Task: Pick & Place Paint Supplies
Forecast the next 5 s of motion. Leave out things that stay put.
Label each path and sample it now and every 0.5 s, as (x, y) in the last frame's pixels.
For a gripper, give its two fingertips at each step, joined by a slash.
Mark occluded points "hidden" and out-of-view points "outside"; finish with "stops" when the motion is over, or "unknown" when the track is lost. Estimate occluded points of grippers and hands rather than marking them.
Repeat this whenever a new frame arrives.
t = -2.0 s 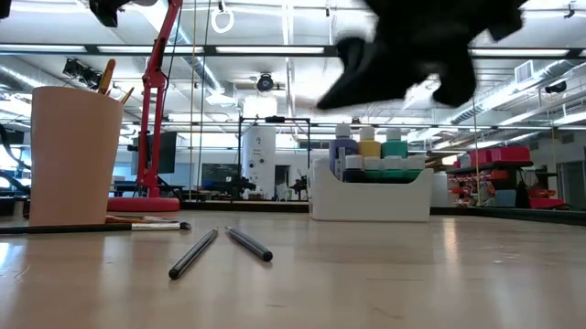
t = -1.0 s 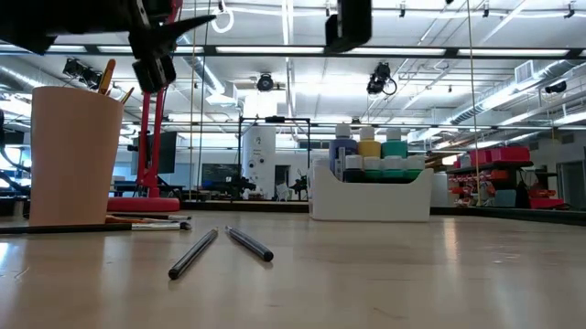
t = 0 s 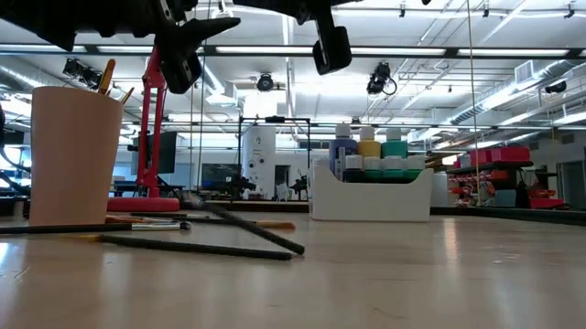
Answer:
black paintbrush with wide orange bristles: (214, 220) (217, 221) (218, 221) (218, 201) (219, 141) (220, 82) (182, 73) (160, 68) (162, 75) (173, 86) (182, 91)
black paintbrush with white lettering: (245, 225) (195, 242) (162, 258) (147, 270) (149, 275) (151, 281) (152, 283) (153, 285) (153, 286) stops
black paintbrush with slim gold ferrule: (181, 247) (153, 267) (167, 291) (199, 309) (261, 314) (324, 318) (343, 319) stops
robot's left gripper: (238, 22)/outside (239, 24)/outside (240, 24)/outside (241, 23)/outside (241, 24)/outside (247, 31)/(238, 8) (244, 48)/(234, 12) (238, 64)/(231, 28) (233, 83)/(227, 60) (237, 80)/(236, 75) (243, 61)/(243, 59)
robot's right gripper: outside (261, 71)/(261, 71) (294, 166)/(294, 169) (278, 240)/(282, 236) (291, 224)/(291, 224) (296, 95)/(296, 95) (256, 24)/(256, 24) (237, 55)/(237, 55) (237, 54)/(237, 54) (239, 58)/(237, 52) (273, 82)/(271, 75)

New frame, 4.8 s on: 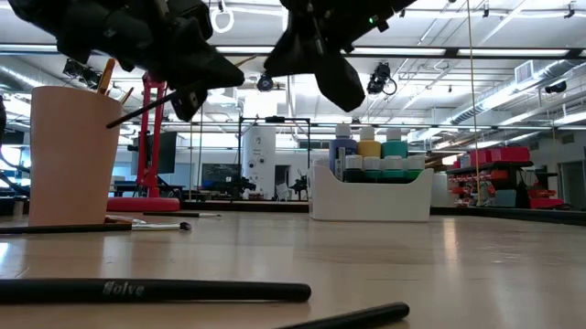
black paintbrush with wide orange bristles: (182, 91) hidden (118, 30) (104, 70) (93, 106) (82, 117) (54, 133) (60, 139) (66, 145) (70, 148) (70, 148)
black paintbrush with white lettering: (154, 291) (154, 291) (154, 291) (154, 291) (154, 291) (154, 291) (152, 291) (145, 293) (137, 295) (145, 278) (177, 234)
robot's left gripper: (243, 81)/(242, 78) outside outside (131, 21)/(129, 19) (137, 36)/(128, 29) (136, 3)/outside outside outside outside outside outside
robot's right gripper: (264, 71)/(262, 64) (282, 105)/(281, 100) (268, 100)/(266, 96) (265, 96)/(263, 93) (239, 18)/(235, 24) (217, 15)/(204, 42) (224, 77)/(208, 112) (228, 226)/(213, 226) (254, 295)/(233, 269) (219, 327)/(216, 317) (212, 260)/(212, 258)

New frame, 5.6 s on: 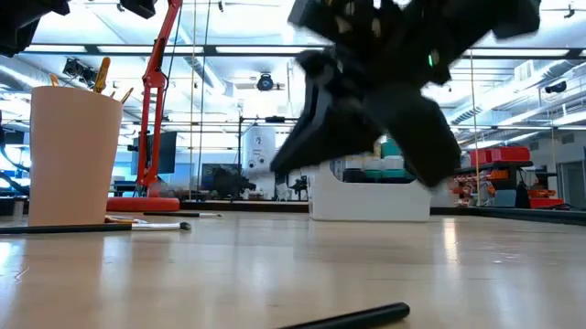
black paintbrush with white lettering: (215, 181) hidden hidden hidden (247, 14) (240, 19) (224, 32) (188, 33) (146, 20) hidden hidden
robot's left gripper: outside outside (202, 6)/(198, 0) outside outside outside outside outside outside (92, 8)/(86, 1) (95, 12)/(84, 1)
robot's right gripper: (274, 175)/(274, 174) (310, 58)/(310, 58) outside outside (236, 1)/(236, 1) (235, 1)/(235, 2) outside outside outside outside/(270, 8) (337, 58)/(291, 106)

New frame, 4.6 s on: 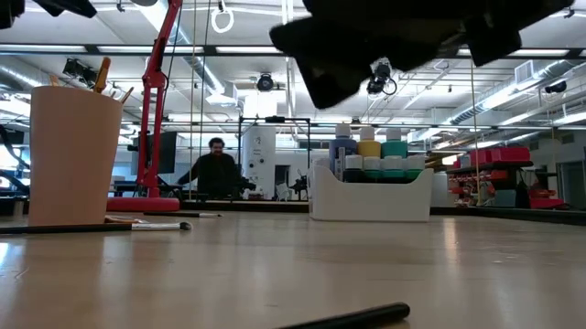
black paintbrush with slim gold ferrule: (343, 319) (331, 320) (319, 322) (274, 307) (179, 268) hidden hidden hidden (190, 228) (194, 228) (199, 228)
long black paintbrush with silver ferrule: (95, 228) (95, 228) (95, 228) (95, 228) (95, 228) (95, 228) (95, 228) (95, 228) (95, 228) (110, 226) (128, 224)
robot's left gripper: (93, 12)/(86, 5) (97, 6)/outside outside outside outside outside outside outside outside outside outside
robot's right gripper: outside/(276, 30) (354, 77)/(297, 127) (422, 314)/(327, 295) (306, 327)/(298, 322) (273, 248)/(271, 247) (277, 42)/(277, 42) outside outside (251, 130)/(250, 129) (238, 216)/(237, 215) (251, 242)/(250, 241)

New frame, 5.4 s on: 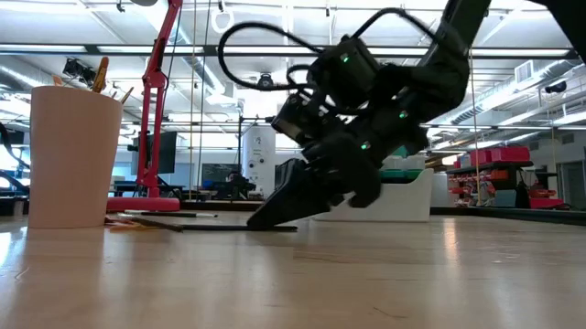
black paintbrush with slim gold ferrule: (203, 228) (212, 229) (221, 229) (221, 230) (217, 232) (220, 211) (224, 121) hidden (407, 9) (370, 6) (369, 7)
long black paintbrush with silver ferrule: (142, 222) (107, 228) (73, 235) (66, 236) stops
robot's right gripper: (254, 236)/(253, 236) (289, 134)/(289, 134) (228, 114)/(225, 116) (169, 230)/(168, 228) (149, 232)/(148, 229) (147, 243)/(147, 243) (189, 105)/(189, 105) outside outside outside outside

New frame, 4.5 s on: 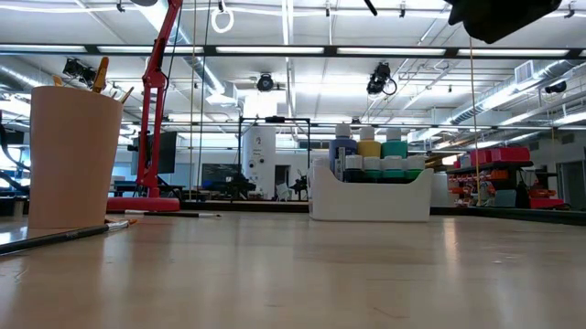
black paintbrush with slim gold ferrule: (370, 6) (369, 7) (353, 20) hidden (138, 50) (111, 46) (91, 91) (73, 139) (70, 149) stops
robot's left gripper: outside outside outside outside outside outside (99, 27)/(97, 26) (124, 49)/(119, 45) outside outside outside
robot's right gripper: outside outside outside outside outside/(253, 3) outside/(253, 4) outside/(253, 3) outside/(250, 7) (211, 114)/(219, 118) (205, 189)/(215, 186) (207, 210)/(217, 207)

